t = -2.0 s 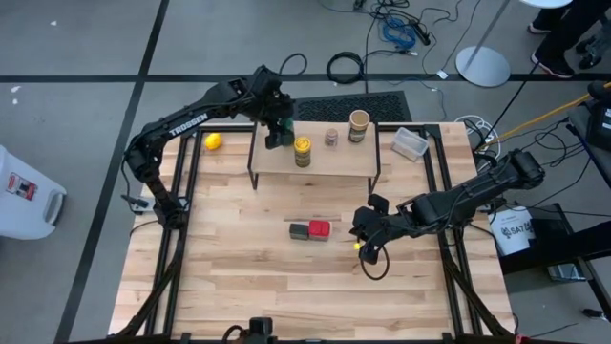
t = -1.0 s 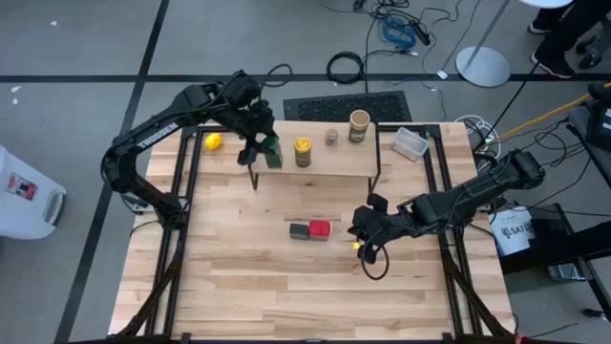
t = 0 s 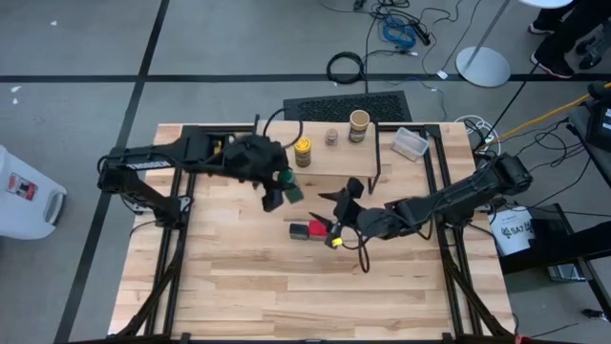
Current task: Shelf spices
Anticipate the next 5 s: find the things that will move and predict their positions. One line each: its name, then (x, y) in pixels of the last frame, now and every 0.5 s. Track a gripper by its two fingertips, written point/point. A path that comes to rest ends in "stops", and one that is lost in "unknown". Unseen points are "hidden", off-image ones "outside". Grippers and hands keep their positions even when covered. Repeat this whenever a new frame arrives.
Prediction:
green-capped spice bottle: (290, 186) (301, 191) (311, 197) (322, 202) (323, 200) (324, 202) (326, 210) (327, 217) (326, 221) stops
robot's left gripper: (291, 170)/(295, 185) (297, 182)/(305, 194) (314, 191)/(322, 203) (317, 187)/(326, 198) (317, 184)/(326, 195) (317, 184)/(327, 197) (314, 182)/(322, 204) (312, 200)/(312, 226) (322, 207)/(319, 236) (327, 213)/(322, 236) (324, 214)/(320, 231)
robot's right gripper: (311, 212)/(319, 195) (311, 226)/(321, 201) (311, 224)/(322, 201) (316, 211)/(330, 191) (316, 201)/(327, 187) (317, 202)/(324, 191) (315, 212)/(321, 201) (323, 230)/(326, 216) stops

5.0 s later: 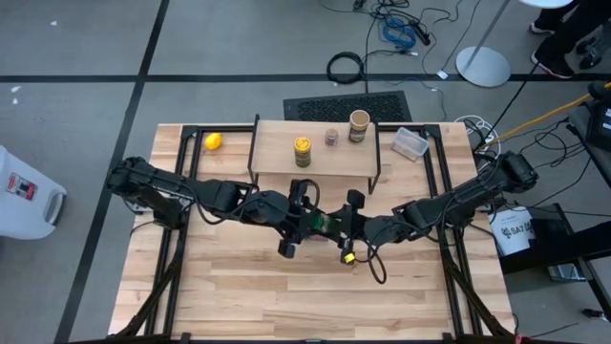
green-capped spice bottle: (324, 224) (324, 224) (323, 225) (322, 226) (322, 225) (324, 224) (326, 224) (327, 225) (330, 226) (333, 226) (336, 227)
robot's left gripper: (324, 214)/(320, 231) (324, 212)/(319, 234) (323, 215)/(320, 231) (319, 216)/(316, 232) (323, 215)/(320, 232) (324, 213)/(321, 230) (324, 214)/(321, 231) (322, 207)/(318, 235) (306, 196)/(305, 224) stops
robot's right gripper: (320, 232)/(322, 217) (320, 231)/(322, 216) (320, 232)/(322, 217) (319, 234)/(323, 214) (320, 235)/(323, 216) (321, 231)/(324, 216) (322, 231)/(323, 218) (330, 232)/(332, 220) (337, 241)/(340, 230) (338, 236)/(341, 225) (334, 235)/(336, 224)

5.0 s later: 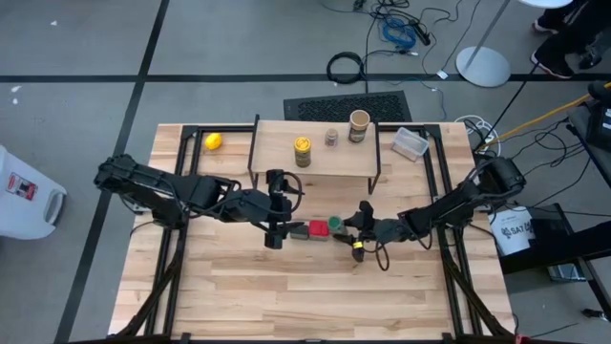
green-capped spice bottle: (336, 227) (330, 227) (331, 231) (332, 234) (334, 232) (334, 231) (331, 231) (326, 230) stops
red-lidded spice container: (319, 230) (313, 230) (310, 230) stops
black-lidded spice container: (299, 231) (293, 230) (290, 230) (288, 230) stops
robot's left gripper: (304, 194)/(304, 222) (304, 194)/(303, 222) (302, 194)/(301, 222) (300, 194)/(299, 222) (274, 200)/(275, 225) (265, 206)/(269, 228) (266, 212)/(268, 228) (272, 220)/(273, 231) (275, 223)/(276, 234) (270, 223)/(270, 234) (275, 202)/(276, 214)
robot's right gripper: (334, 235)/(336, 224) (328, 234)/(331, 224) (323, 237)/(326, 225) (324, 240)/(327, 226) (341, 239)/(343, 224) (348, 242)/(351, 232) (341, 237)/(341, 237) (335, 237)/(335, 237) (332, 232)/(332, 232) (332, 232)/(332, 232) (343, 220)/(343, 219)

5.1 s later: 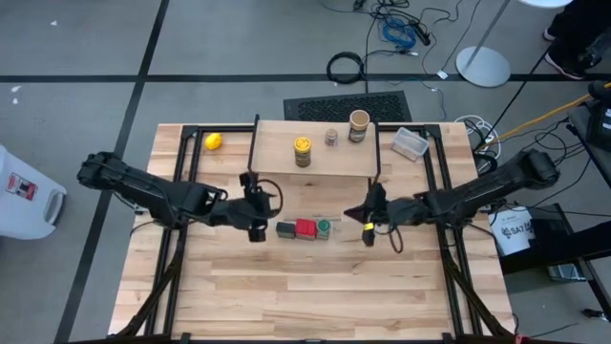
small clear jar of pink spice: (331, 138) (331, 138) (331, 138) (331, 138) (331, 138) (331, 138) (331, 138) (331, 138) (331, 145) (331, 153) (325, 173)
robot's left gripper: (277, 195)/(279, 207) (283, 175)/(287, 187) (279, 169)/(282, 181) (277, 167)/(282, 179) (277, 168)/(281, 180) (277, 168)/(281, 180) (277, 168)/(281, 180) (277, 168)/(281, 180) (277, 168)/(281, 180) (278, 167)/(283, 179) (285, 184)/(288, 197)
robot's right gripper: (344, 212)/(344, 212) (344, 157)/(344, 157) (333, 134)/(333, 133) (328, 131)/(330, 117) (330, 138)/(332, 123) (329, 141)/(332, 127) (329, 141)/(330, 132) (329, 145)/(331, 134) (329, 143)/(330, 135) (331, 149)/(332, 139) (324, 184)/(322, 172)

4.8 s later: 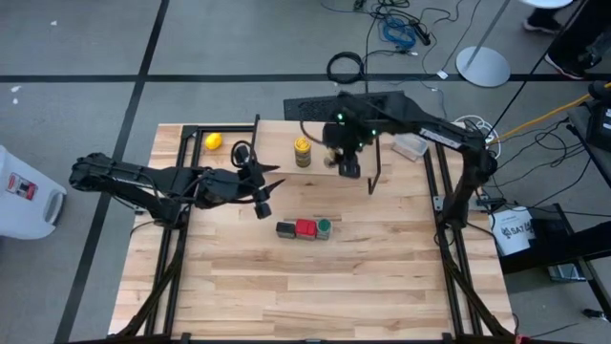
small clear jar of pink spice: (331, 159) (316, 194) (302, 229) (298, 230) (295, 230) (295, 229) (287, 224) (269, 220) (261, 221) stops
robot's left gripper: (280, 167)/(284, 180) (291, 201)/(292, 215) (293, 214)/(290, 235) (304, 219)/(300, 240) (303, 222)/(300, 242) (303, 223)/(300, 237) (293, 219)/(292, 233) (268, 215)/(269, 228) (264, 217)/(266, 229) (261, 218)/(264, 229) (266, 220)/(269, 231)
robot's right gripper: (331, 163)/(331, 153) (312, 219)/(306, 207) (307, 234)/(300, 222) (302, 235)/(295, 223) (301, 235)/(294, 223) (301, 233)/(295, 220) (302, 232)/(295, 212) (326, 247)/(320, 227) (323, 263)/(314, 242) (318, 262)/(309, 242) (313, 257)/(305, 236)

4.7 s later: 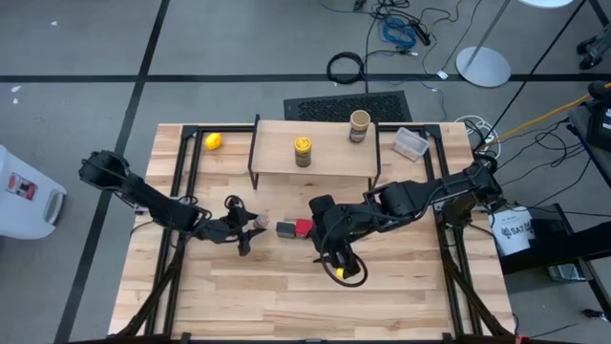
small clear jar of pink spice: (261, 223) (265, 227) (267, 230) (266, 232) (265, 233) (265, 234) (264, 234) (266, 234) (269, 234) stops
robot's left gripper: (263, 218)/(266, 230) (268, 223)/(270, 235) (270, 225)/(272, 237) (270, 222)/(274, 240) (269, 215)/(272, 233) (258, 219)/(260, 236) (249, 229)/(251, 240) (256, 237)/(256, 242) (265, 235)/(265, 240) (263, 234)/(263, 239) (262, 214)/(262, 219)
robot's right gripper: (315, 260)/(307, 239) (314, 257)/(306, 236) (312, 252)/(305, 231) (312, 252)/(305, 232) (314, 252)/(307, 232) (319, 251)/(312, 231) (319, 251)/(312, 231) (317, 249)/(310, 229) (316, 248)/(310, 228) (324, 234)/(319, 215) (334, 183)/(333, 163)

